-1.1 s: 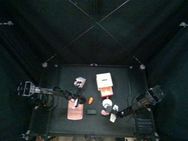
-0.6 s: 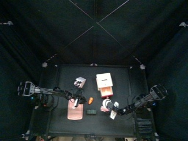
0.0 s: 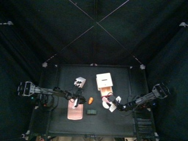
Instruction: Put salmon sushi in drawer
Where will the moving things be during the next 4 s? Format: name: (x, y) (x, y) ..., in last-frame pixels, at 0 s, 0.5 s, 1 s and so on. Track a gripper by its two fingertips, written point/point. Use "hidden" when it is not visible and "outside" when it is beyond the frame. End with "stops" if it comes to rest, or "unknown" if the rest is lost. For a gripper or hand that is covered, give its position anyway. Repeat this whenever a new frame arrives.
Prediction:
salmon sushi: (106, 100) (107, 96) (107, 92) (108, 89) (108, 90) (107, 91) (107, 91) (106, 91) (107, 93)
robot's right gripper: (106, 104)/(109, 100) (108, 98)/(111, 94) (109, 94)/(112, 89) (109, 91)/(111, 87) (108, 93)/(110, 89) (108, 95)/(110, 90) (107, 94)/(109, 90) stops

